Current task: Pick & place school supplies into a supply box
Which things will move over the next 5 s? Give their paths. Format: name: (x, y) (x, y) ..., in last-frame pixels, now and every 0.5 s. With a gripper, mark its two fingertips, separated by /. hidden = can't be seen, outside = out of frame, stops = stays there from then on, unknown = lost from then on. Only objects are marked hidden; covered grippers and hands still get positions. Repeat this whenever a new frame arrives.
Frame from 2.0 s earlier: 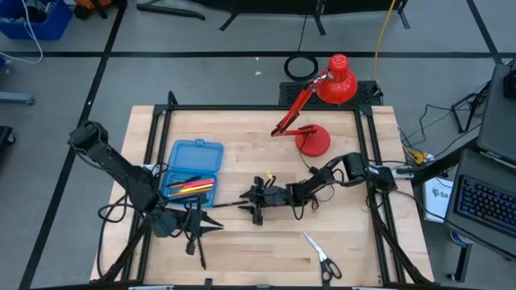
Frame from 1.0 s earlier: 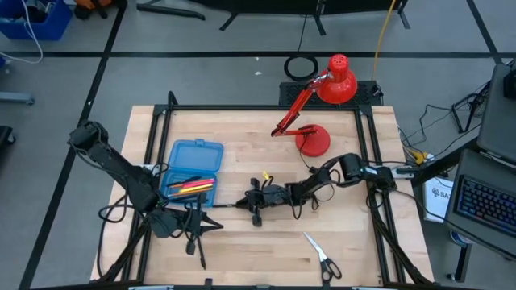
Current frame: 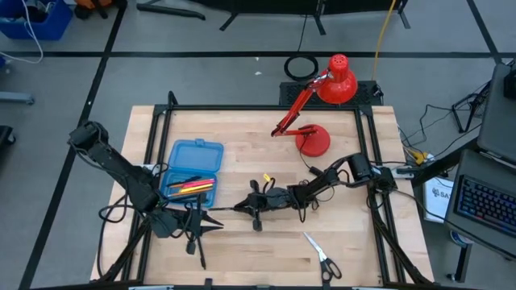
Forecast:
black pen: (226, 209) (209, 197) (203, 189) (196, 184) (188, 189) (187, 194) stops
robot's left gripper: (223, 226)/(223, 228) (222, 229)/(222, 231) (218, 234)/(217, 237) (217, 234)/(216, 236) (217, 234)/(216, 236) (217, 234)/(216, 236) (214, 238)/(213, 241) (214, 236)/(214, 239) (214, 237)/(214, 239) (192, 243)/(191, 243) (177, 251)/(177, 251)
robot's right gripper: (233, 208)/(233, 207) (217, 196)/(217, 195) (212, 182)/(212, 181) (202, 183)/(202, 182) (196, 189)/(196, 188) (196, 188)/(197, 183) (195, 212)/(195, 208) (199, 236)/(200, 228) (199, 242)/(202, 230) (206, 245)/(206, 235) (209, 244)/(209, 239)

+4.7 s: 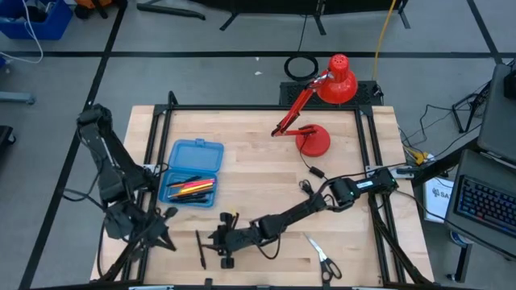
robot's left gripper: (176, 251)/(176, 251) (177, 252)/(177, 252) (183, 258)/(183, 258) (191, 257)/(191, 257) (202, 250)/(202, 250) (204, 254)/(204, 254) (204, 254)/(204, 254) (211, 257)/(211, 257) (222, 249)/(222, 249) (201, 255)/(201, 256) (184, 252)/(184, 252)
robot's right gripper: (206, 247)/(207, 238) (210, 242)/(210, 241) (213, 235)/(213, 235) (218, 230)/(218, 230) (222, 224)/(222, 224) (230, 217)/(230, 217) (231, 217)/(231, 217) stops

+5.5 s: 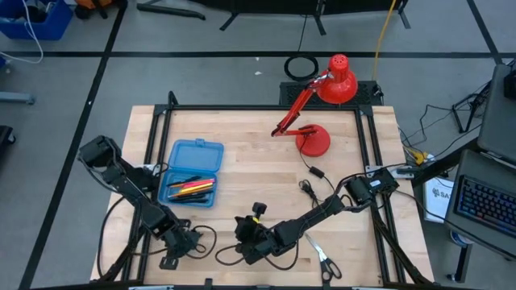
robot's left gripper: (181, 255)/(181, 255) (178, 253)/(178, 253) (179, 246)/(179, 246) (182, 255)/(182, 255) (188, 253)/(188, 253) (197, 248)/(197, 248) (200, 248)/(199, 249) (207, 236)/(205, 239) (196, 215)/(195, 218) (190, 216)/(190, 220) (190, 215)/(190, 218)
robot's right gripper: (235, 217)/(235, 217) (228, 224)/(228, 224) (214, 237)/(214, 237) (219, 235)/(219, 235) (222, 232)/(222, 232) (222, 232)/(222, 232) (222, 233)/(222, 232) (216, 235)/(216, 228) (206, 236)/(206, 228) (198, 245)/(198, 236) (197, 245)/(197, 237)

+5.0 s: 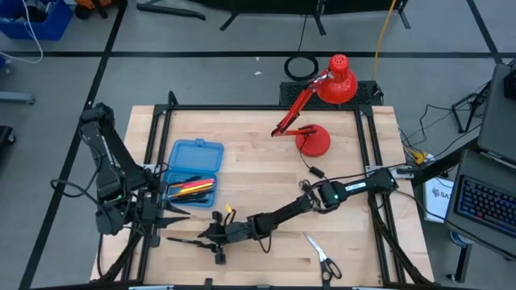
black pen: (185, 241) (185, 241) (184, 243) (183, 244) (184, 243) (185, 241) (181, 238) (179, 213) (182, 196) (185, 188) (187, 181)
robot's right gripper: (197, 245)/(197, 237) (196, 250)/(195, 241) (199, 246)/(199, 238) (201, 242)/(200, 241) (199, 242)/(199, 241) (198, 240)/(197, 239) (195, 237)/(195, 236) (193, 215)/(193, 214) (193, 194)/(193, 193) (195, 183)/(195, 181) (195, 182)/(197, 176)

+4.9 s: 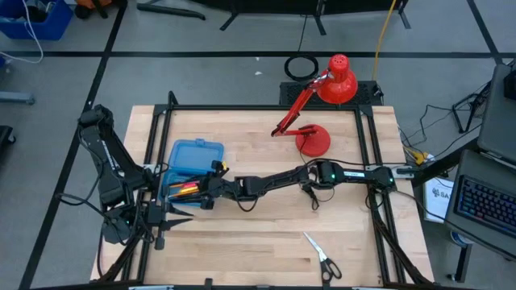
robot's left gripper: (193, 216)/(193, 220) (194, 215)/(194, 218) (194, 211)/(194, 214) (193, 205)/(194, 208) stops
robot's right gripper: (196, 181)/(197, 176) (199, 191)/(200, 185) (220, 193)/(221, 188) (243, 187)/(245, 184) (264, 201)/(264, 200) (269, 219)/(270, 219) (273, 231)/(274, 231) (287, 232)/(287, 231) (300, 226)/(300, 226) (312, 241)/(312, 241) (317, 240)/(317, 240)

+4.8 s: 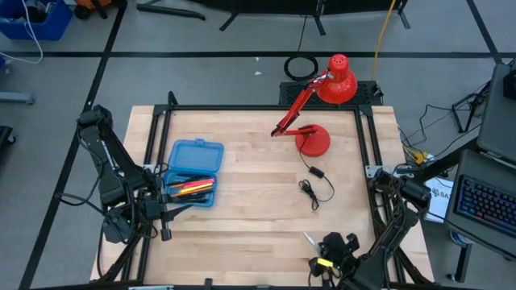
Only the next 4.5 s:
robot's right gripper: (319, 243)/(319, 243) (317, 235)/(317, 235) (316, 242)/(321, 238) (317, 244)/(325, 238) (320, 260)/(328, 254) (328, 275)/(335, 270) (328, 280)/(335, 276) (330, 277)/(336, 274) (328, 277)/(334, 274) (330, 281)/(336, 278)

